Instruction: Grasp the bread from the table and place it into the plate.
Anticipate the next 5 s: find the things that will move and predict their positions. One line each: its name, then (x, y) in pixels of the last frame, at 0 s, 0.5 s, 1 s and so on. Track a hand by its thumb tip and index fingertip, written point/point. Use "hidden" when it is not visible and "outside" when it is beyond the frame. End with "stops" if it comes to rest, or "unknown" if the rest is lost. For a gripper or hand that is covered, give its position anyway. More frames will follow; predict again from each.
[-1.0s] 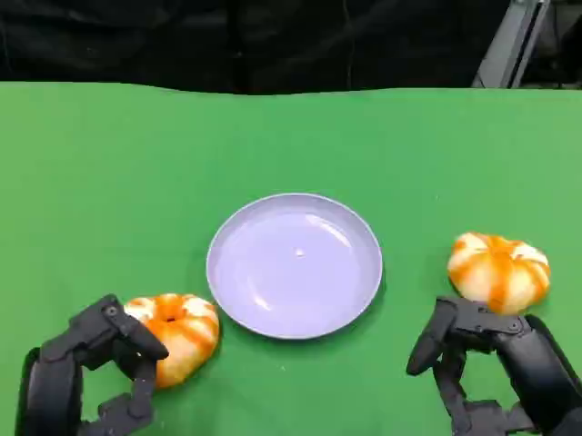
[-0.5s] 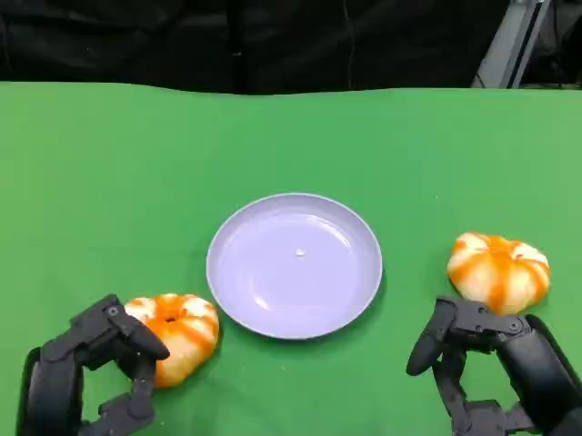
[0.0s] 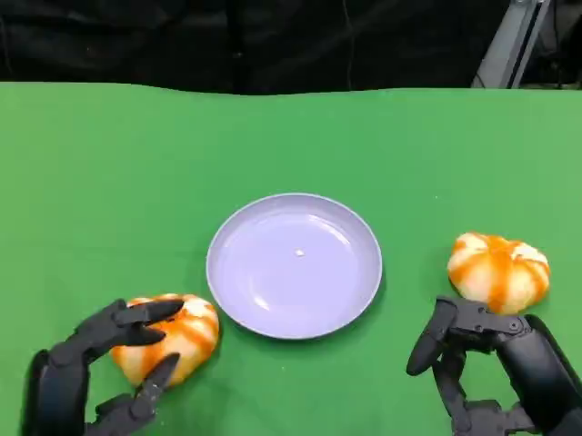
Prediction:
bread with orange stripes: (166, 340) (166, 340) (169, 340) (164, 329) (144, 308) (186, 299) (229, 290) (271, 281) stops
left robot hand: (176, 354)/(183, 302) (185, 403)/(167, 274) (190, 401)/(194, 292) (182, 360)/(196, 299) (162, 336)/(172, 286) (198, 328)/(218, 261) (235, 319)/(263, 236) (271, 311)/(309, 212) (228, 328)/(265, 263) (184, 345)/(221, 314) (141, 362)/(176, 365)
right robot hand: (437, 363)/(410, 372) (437, 363)/(410, 372) (434, 365)/(406, 375) (436, 365)/(408, 376) (437, 363)/(410, 373) (434, 367)/(407, 377) (431, 371)/(404, 381) (428, 375)/(401, 384) (432, 373)/(405, 382) (436, 371)/(408, 381) (439, 369)/(412, 379)

